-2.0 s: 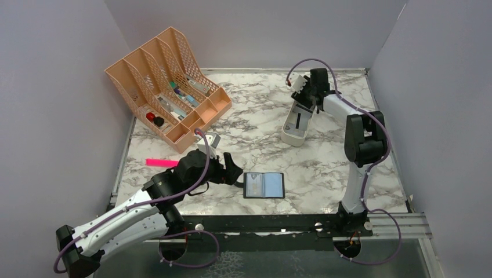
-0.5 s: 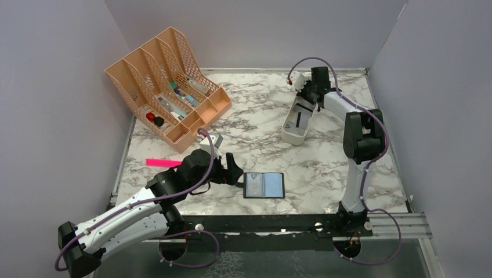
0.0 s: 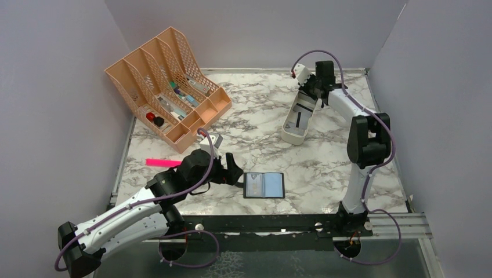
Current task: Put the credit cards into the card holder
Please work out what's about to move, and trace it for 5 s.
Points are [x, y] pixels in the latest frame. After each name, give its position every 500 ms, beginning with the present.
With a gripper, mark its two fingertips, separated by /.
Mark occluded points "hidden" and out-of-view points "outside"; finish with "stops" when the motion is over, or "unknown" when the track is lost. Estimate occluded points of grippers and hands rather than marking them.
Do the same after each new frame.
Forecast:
grey credit card with black stripe: [307, 94] [308, 93] [308, 92] [298, 91] [278, 126] [279, 136] [278, 145] [272, 155] [258, 174] [256, 182] [257, 183]
robot's left gripper: [225, 167]/[242, 171] [224, 166]/[242, 170] [224, 166]/[242, 170] [226, 167]/[245, 170] [243, 155]/[252, 156] [269, 142]/[275, 142] [276, 143]/[276, 143] [269, 152]/[269, 152] [258, 176]/[258, 176] [256, 180]/[256, 180] [257, 181]/[257, 181]
robot's right gripper: [309, 91]/[309, 91] [308, 91]/[308, 91] [307, 86]/[307, 86] [299, 91]/[299, 91] [285, 125]/[285, 125] [285, 142]/[285, 142] [285, 144]/[285, 144] [285, 153]/[287, 156] [290, 168]/[295, 170] [283, 180]/[287, 181] [282, 179]/[285, 180]

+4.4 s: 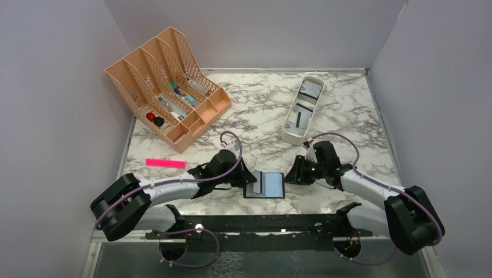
grey credit card with black stripe: [256, 182] [257, 183] [258, 184] [258, 185] [259, 187] [260, 188] [259, 188] [260, 188] [266, 187] stops
robot's left gripper: [257, 179]/[257, 179] [257, 181]/[257, 181] [257, 182]/[257, 182] [257, 184]/[257, 184] [255, 186]/[255, 186] [258, 187]/[259, 186] [252, 181]/[261, 180] [254, 183]/[264, 182] [263, 186]/[273, 185] stops
robot's right gripper: [284, 180]/[289, 181] [282, 179]/[285, 180] [282, 181]/[284, 181] [280, 183]/[281, 184] [280, 184]/[281, 184] [280, 184]/[281, 184] [281, 183]/[283, 183] [280, 185]/[281, 185] [278, 186]/[279, 187] [277, 184]/[279, 185] [274, 183]/[279, 183]

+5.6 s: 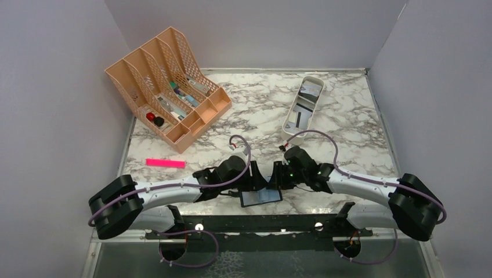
robot's left gripper: [258, 184]/[267, 183] [243, 185]/[250, 185] [236, 187]/[244, 187] [240, 184]/[245, 185] [238, 157]/[248, 159] [226, 151]/[237, 154] [224, 151]/[236, 153] [224, 152]/[236, 154] [223, 153]/[235, 155] [223, 155]/[235, 157] [228, 168]/[239, 169]
robot's right gripper: [267, 187]/[272, 187] [272, 186]/[277, 186] [267, 152]/[276, 149] [291, 113]/[300, 109] [306, 96]/[313, 90] [305, 94]/[310, 86] [304, 97]/[308, 89] [305, 92]/[306, 91] [305, 93]/[306, 92] [307, 89]/[307, 89] [305, 81]/[305, 81]

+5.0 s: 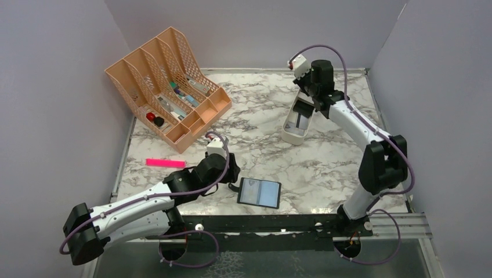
grey credit card with black stripe: [304, 105] [293, 118] [279, 166] [265, 181] [265, 182] [266, 185] [266, 188] [266, 189] [267, 189] [267, 188] [268, 185]
robot's left gripper: [228, 167]/[239, 168] [224, 176]/[239, 177] [231, 180]/[239, 181] [232, 175]/[232, 175] [230, 179]/[233, 178] [235, 188]/[235, 188] [238, 190]/[238, 190] [238, 191]/[239, 190] [238, 182]/[245, 181] [242, 186]/[248, 186] [245, 188]/[245, 188]
robot's right gripper: [305, 81]/[305, 81] [295, 116]/[295, 116] [282, 165]/[282, 165] [267, 177]/[267, 177] [268, 184]/[268, 184] [268, 185]/[268, 185] [268, 184]/[268, 184] [271, 185]/[271, 185] [271, 185]/[271, 185] [270, 185]/[270, 185] [272, 181]/[272, 181]

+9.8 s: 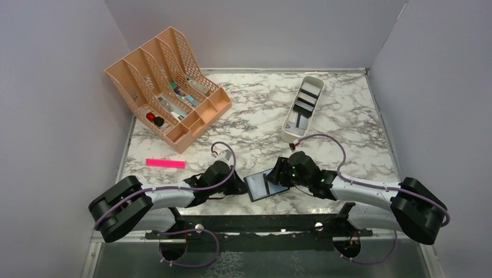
robot's left gripper: [247, 185]/[247, 185] [247, 184]/[247, 184] [247, 182]/[247, 182] [244, 174]/[249, 174] [237, 161]/[255, 163] [232, 159]/[251, 166] [224, 153]/[244, 161] [220, 152]/[240, 159] stops
robot's right gripper: [266, 177]/[275, 178] [261, 178]/[270, 178] [256, 180]/[261, 180] [253, 166]/[261, 164] [269, 117]/[279, 114] [297, 106]/[303, 102] [302, 104]/[306, 100] [300, 107]/[303, 103] [299, 110]/[302, 105] [301, 109]/[304, 105] [303, 106]/[304, 105]

